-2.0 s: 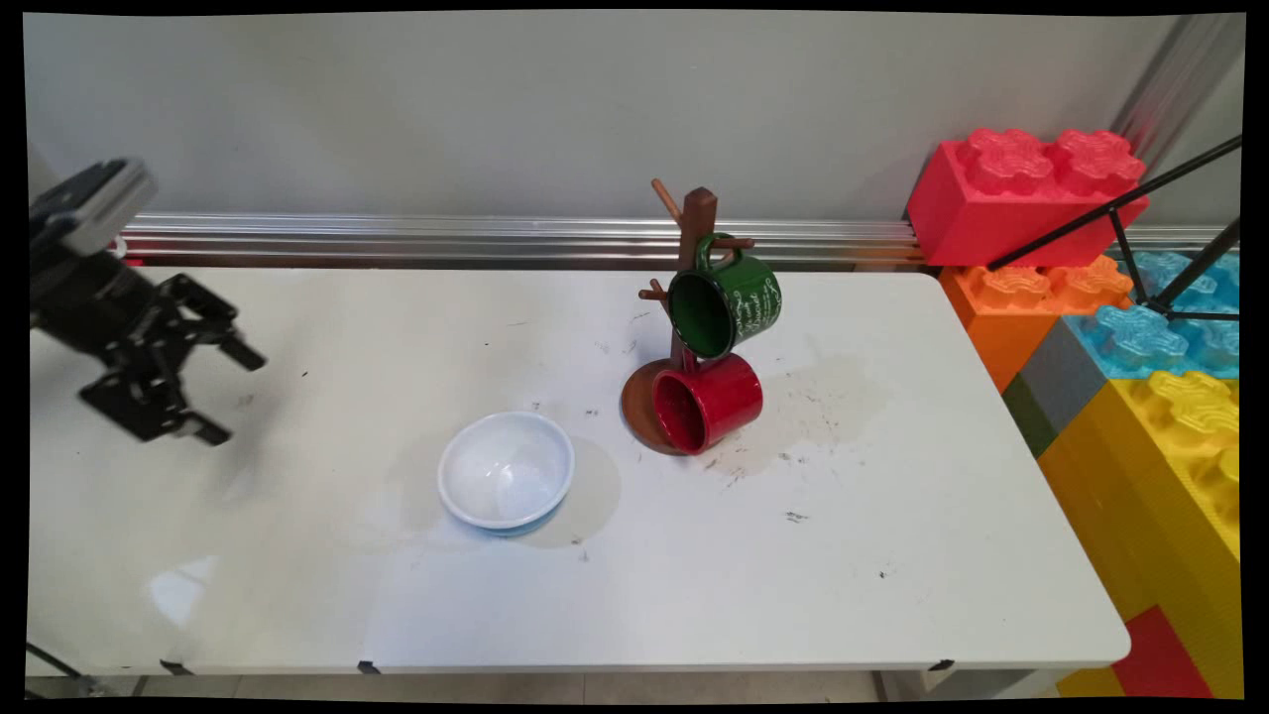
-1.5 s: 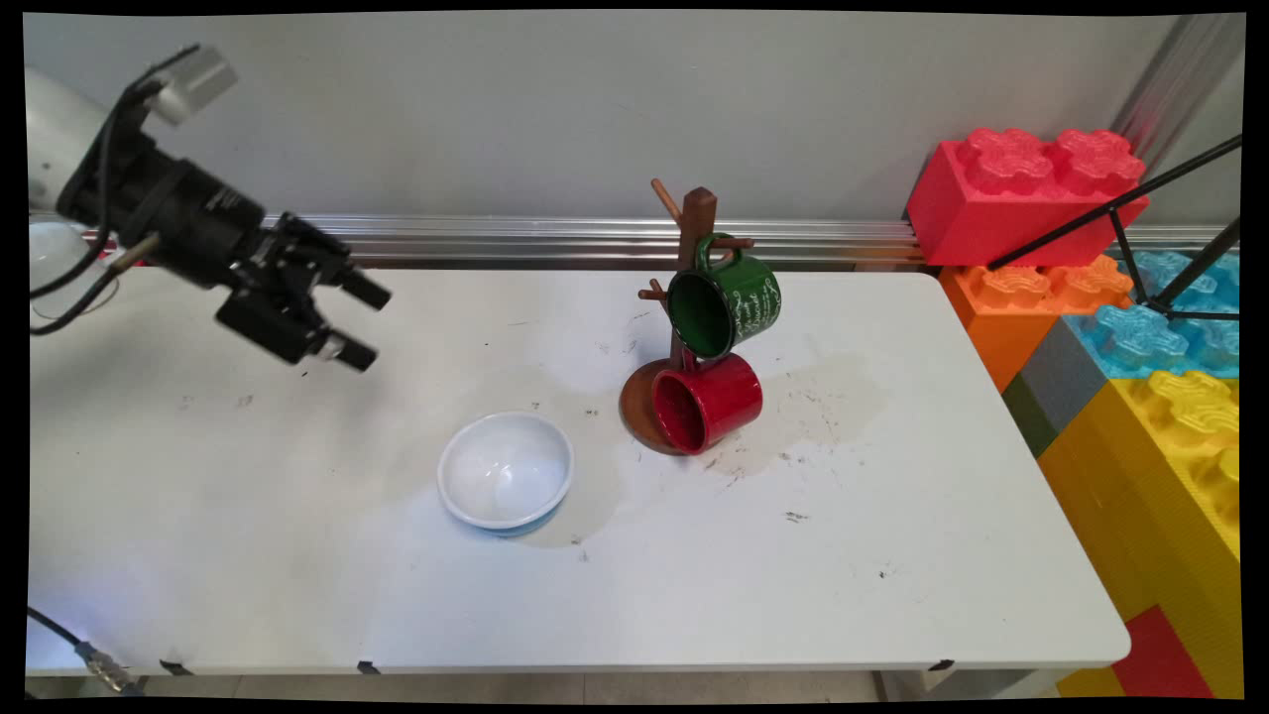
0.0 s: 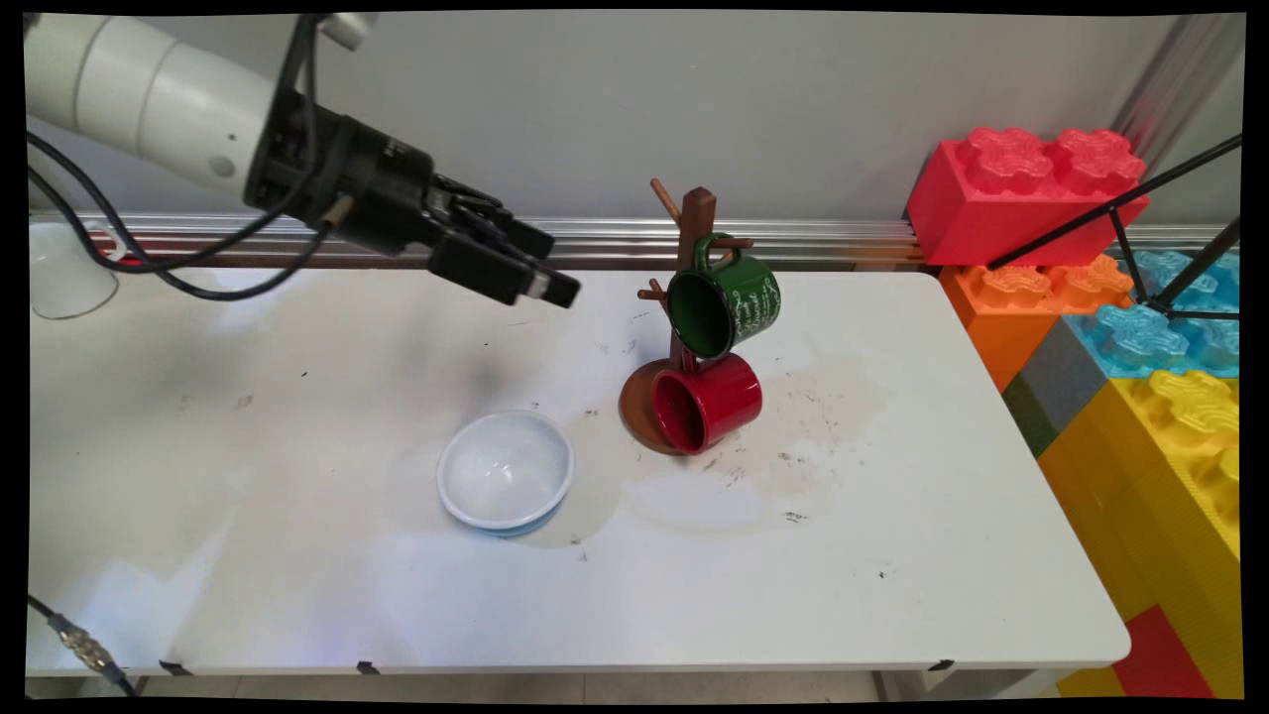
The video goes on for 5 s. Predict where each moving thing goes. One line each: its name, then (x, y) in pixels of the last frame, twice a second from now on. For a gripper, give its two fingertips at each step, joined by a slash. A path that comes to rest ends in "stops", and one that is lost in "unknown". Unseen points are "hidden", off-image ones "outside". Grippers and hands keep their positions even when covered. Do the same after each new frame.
green mug with white lettering: (726, 303) (726, 303) (726, 303) (726, 303) (726, 303) (726, 303) (726, 303) (726, 303) (732, 301) (743, 295) (763, 292)
black two-finger robot gripper: (573, 296)/(547, 248) (653, 325)/(603, 277) (714, 344)/(652, 296) (752, 352)/(689, 302) (777, 353)/(714, 302) (788, 344)/(724, 296) (800, 335)/(734, 290) (787, 322)/(752, 297) (775, 312)/(759, 300) (781, 303)/(767, 294) (803, 296)/(787, 287)

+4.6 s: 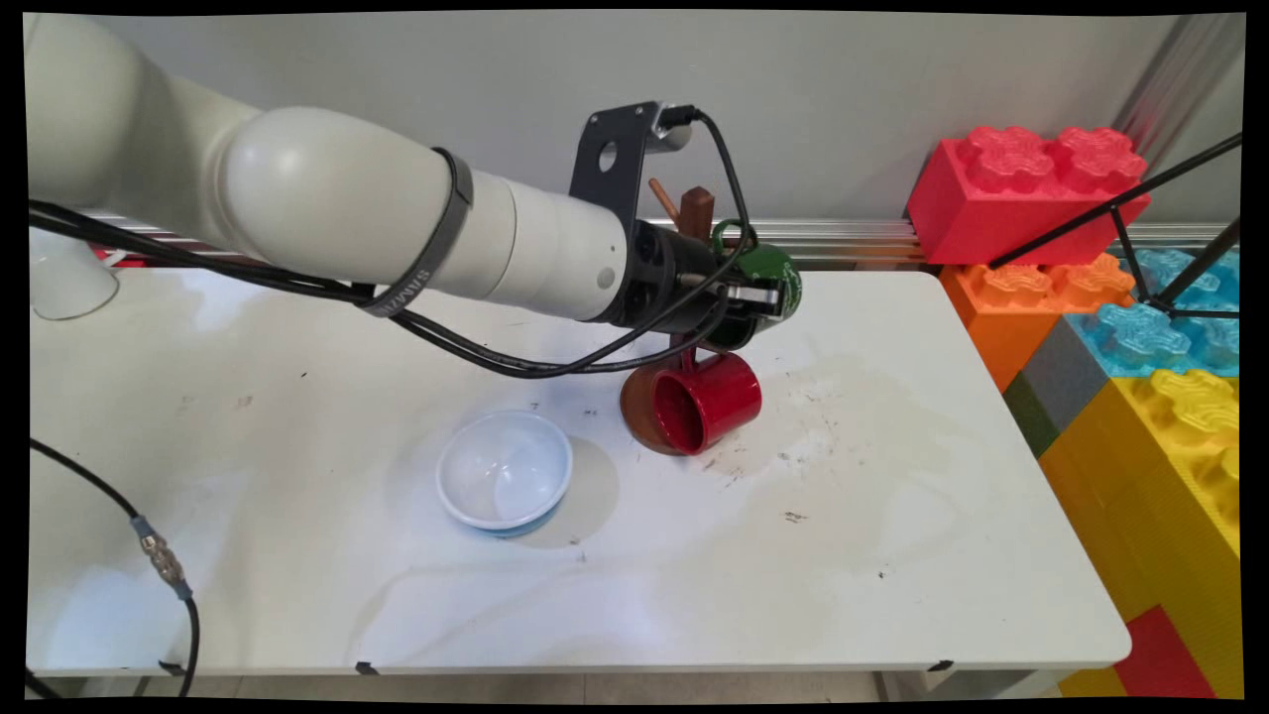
green mug with white lettering: (746, 294) (768, 292) (788, 304) (773, 308) (726, 320) (657, 321) (609, 317) (541, 313) (474, 307) (437, 296) (434, 306)
black two-finger robot gripper: (783, 301)/(769, 292) (807, 294)/(792, 286) (825, 307)/(810, 299) (807, 324)/(792, 313) (752, 347)/(743, 333) (670, 359)/(668, 344) (608, 360)/(614, 344) (528, 352)/(537, 336) (449, 343)/(461, 327) (409, 328)/(420, 315) (408, 333)/(417, 321)

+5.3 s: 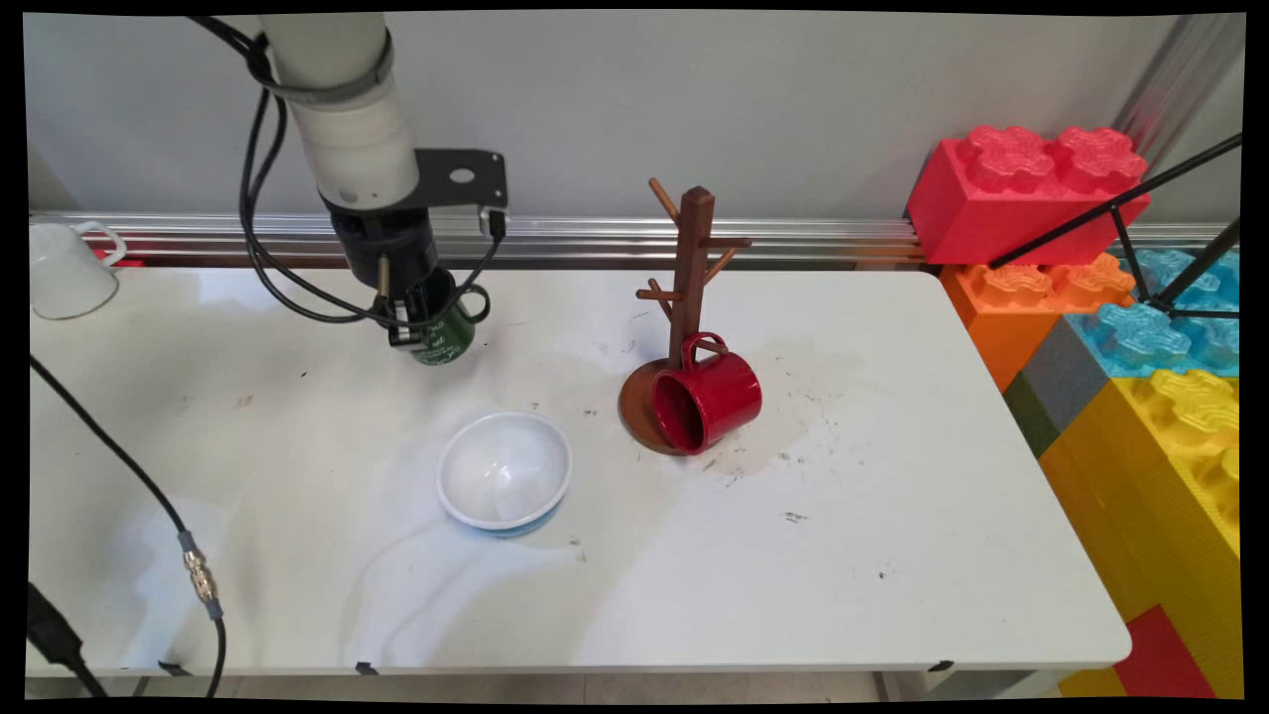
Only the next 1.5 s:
green mug with white lettering: (436, 319) (446, 342) (456, 364) (462, 379)
black two-finger robot gripper: (410, 343)/(418, 331) (425, 364)/(431, 352) (439, 385)/(444, 373) (448, 399)/(452, 387)

